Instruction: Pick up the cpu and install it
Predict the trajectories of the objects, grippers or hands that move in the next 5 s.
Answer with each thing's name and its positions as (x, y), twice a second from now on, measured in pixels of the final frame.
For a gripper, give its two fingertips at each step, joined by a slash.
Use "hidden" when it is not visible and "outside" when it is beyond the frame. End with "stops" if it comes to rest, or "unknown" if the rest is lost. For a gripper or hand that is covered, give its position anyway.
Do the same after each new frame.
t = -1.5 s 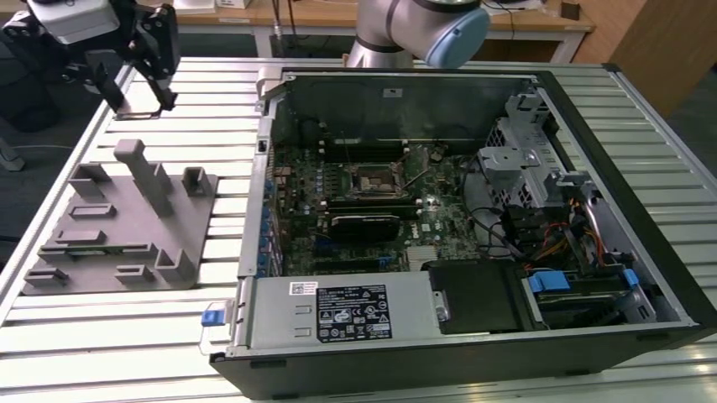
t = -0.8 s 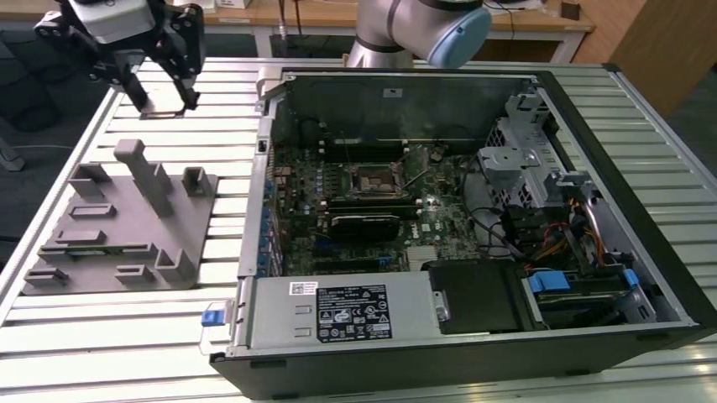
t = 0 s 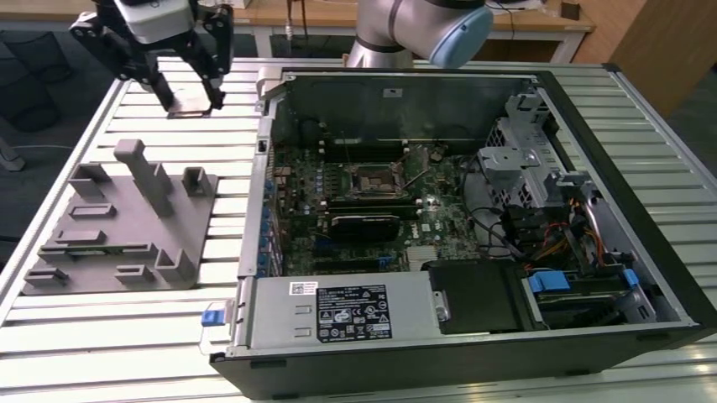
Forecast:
square silver CPU: (188, 103) (209, 105) (229, 107) (250, 109) (270, 110) (290, 112) (310, 113) (329, 114) (347, 114) (355, 116) (360, 117)
gripper: (225, 117)/(187, 120) (245, 117)/(206, 120) (265, 119)/(227, 121) (282, 121)/(245, 123) (299, 124)/(262, 126) (316, 125)/(280, 128) (334, 126)/(298, 129) (352, 126)/(316, 129) (368, 126)/(333, 128) (379, 125)/(344, 128) (381, 125)/(346, 128)

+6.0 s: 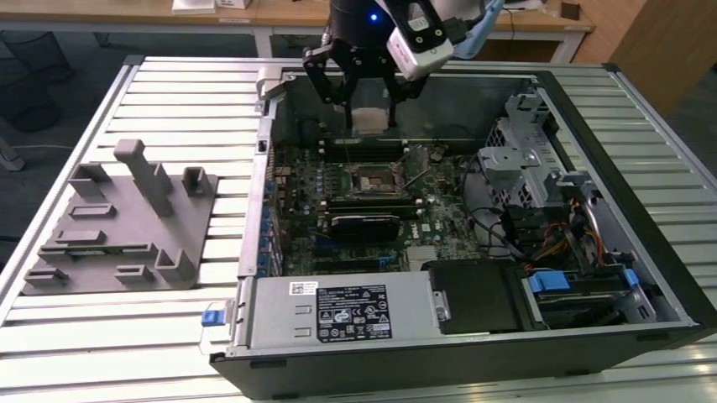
square silver CPU: (370, 121) (373, 125) (376, 128) (380, 132) (381, 136) (381, 139) (379, 140) stops
gripper: (387, 132)/(353, 134) (389, 136)/(356, 138) (391, 138)/(359, 140) (395, 141)/(363, 143) (396, 144)/(365, 145) (395, 147)/(364, 149) stops

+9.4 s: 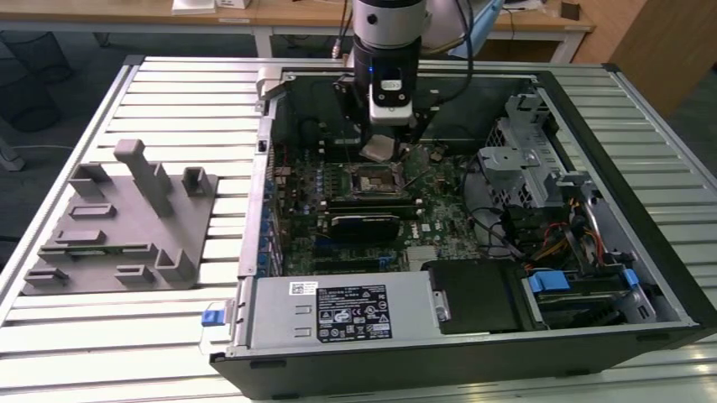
gripper: (395, 162)/(369, 152) (395, 163)/(370, 152) (394, 165)/(370, 152) (393, 166)/(371, 152) (392, 168)/(372, 152) (391, 169)/(373, 152) (390, 171)/(374, 152) (388, 172)/(375, 153) (387, 173)/(376, 153) stops

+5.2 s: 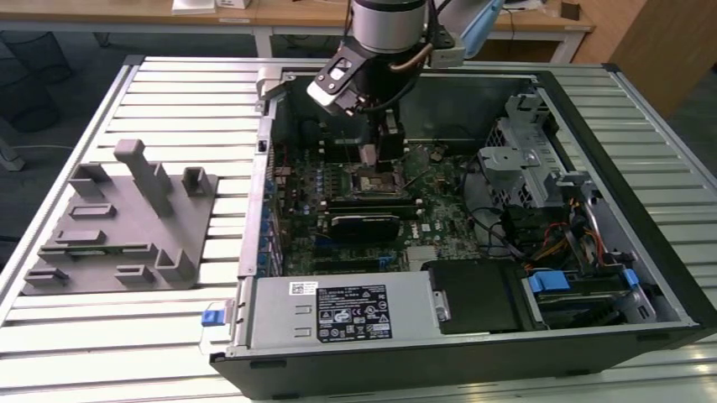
square silver CPU: (376, 154) (376, 156) (376, 158) (376, 160) (376, 160) (377, 162) (377, 165) (377, 167) (377, 170) stops
gripper: (382, 176)/(377, 155) (382, 177)/(377, 157) (381, 180)/(376, 159) (381, 181)/(377, 160) (382, 181)/(377, 160) (382, 182)/(378, 162) (382, 185)/(378, 165) (382, 187)/(378, 167) (382, 190)/(377, 170) stops

